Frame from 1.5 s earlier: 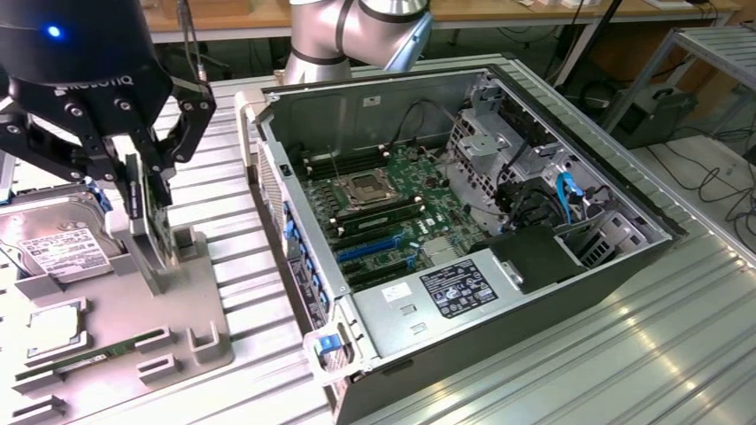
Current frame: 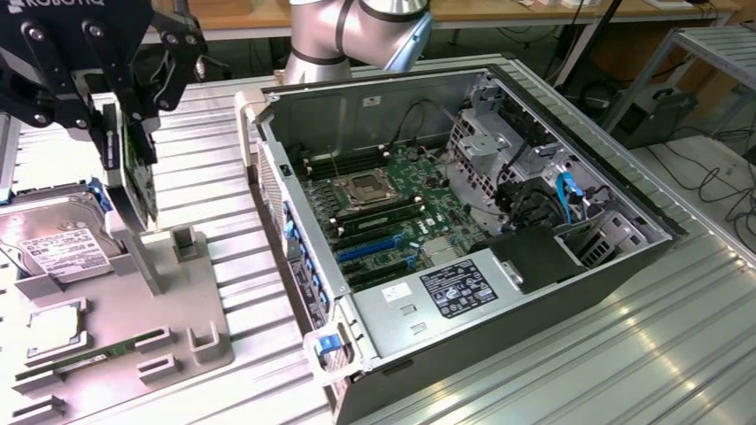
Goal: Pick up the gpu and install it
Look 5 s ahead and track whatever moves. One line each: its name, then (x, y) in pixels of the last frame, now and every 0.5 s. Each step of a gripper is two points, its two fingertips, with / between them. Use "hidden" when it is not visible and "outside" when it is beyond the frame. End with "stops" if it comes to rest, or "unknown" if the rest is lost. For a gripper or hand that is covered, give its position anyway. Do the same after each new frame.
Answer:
graphics card with black fan: (131, 169) (132, 168) (133, 168) (135, 167) (139, 165) (145, 163) (151, 161) (157, 160) (164, 160) (169, 158) (174, 157)
gripper: (148, 161)/(122, 165) (147, 158)/(120, 163) (147, 158)/(120, 163) (152, 157)/(126, 162) (158, 156)/(132, 161) (164, 155)/(139, 160) (169, 155)/(144, 159) (174, 154)/(149, 159) (179, 153)/(154, 158) (184, 152)/(160, 157) (189, 152)/(164, 156)

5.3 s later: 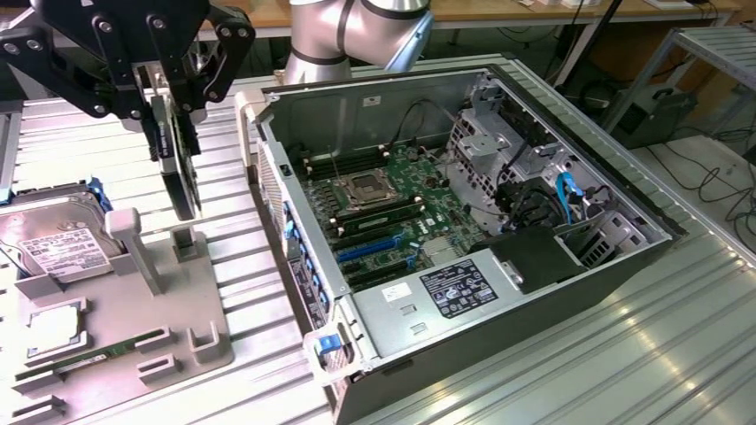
graphics card with black fan: (177, 156) (181, 155) (186, 154) (190, 153) (196, 152) (201, 151) (207, 150) (212, 149) (218, 148) (226, 146) (234, 145)
gripper: (191, 151)/(166, 156) (195, 151)/(170, 155) (199, 150)/(175, 154) (204, 149)/(180, 153) (208, 148)/(184, 153) (212, 148)/(189, 152) (218, 147)/(194, 151) (223, 146)/(200, 150) (229, 145)/(206, 149) (235, 144)/(213, 148) (241, 143)/(219, 147)

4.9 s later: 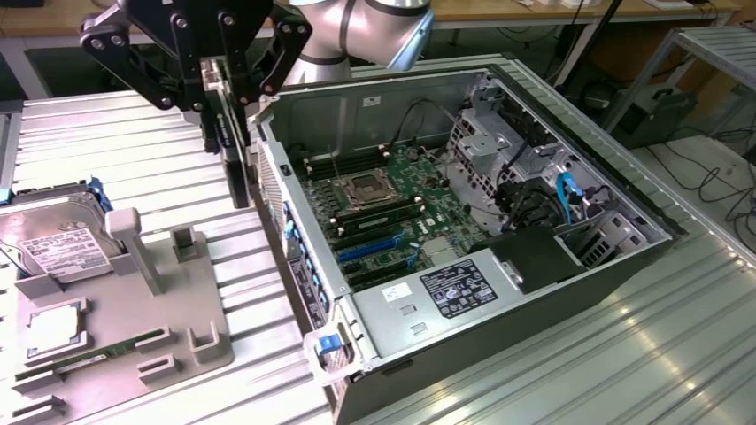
graphics card with black fan: (232, 145) (242, 143) (253, 141) (264, 139) (275, 138) (286, 136) (299, 134) (312, 132) (323, 130) (335, 127) (349, 125)
gripper: (240, 143)/(217, 147) (247, 142)/(225, 146) (262, 139)/(240, 143) (273, 137)/(252, 141) (281, 136)/(260, 140) (290, 134)/(270, 138) (300, 133)/(280, 137) (312, 131)/(292, 134) (322, 129)/(303, 133) (332, 127)/(313, 131) (344, 126)/(325, 129)

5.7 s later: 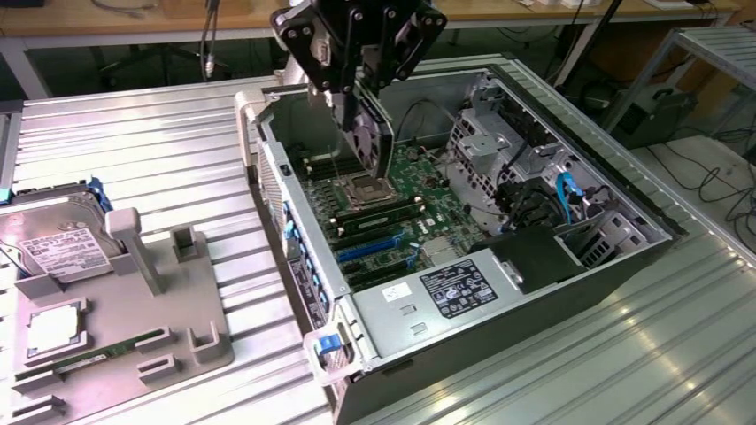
graphics card with black fan: (367, 122) (383, 119) (397, 116) (410, 113) (419, 112) (429, 110) (441, 108) (452, 106) stops
gripper: (364, 122)/(346, 126) (382, 119)/(365, 122) (394, 117)/(377, 120) (406, 115)/(390, 118) (417, 113)/(401, 116) (426, 112)/(411, 115) (437, 110)/(422, 113) (457, 107)/(443, 110) stops

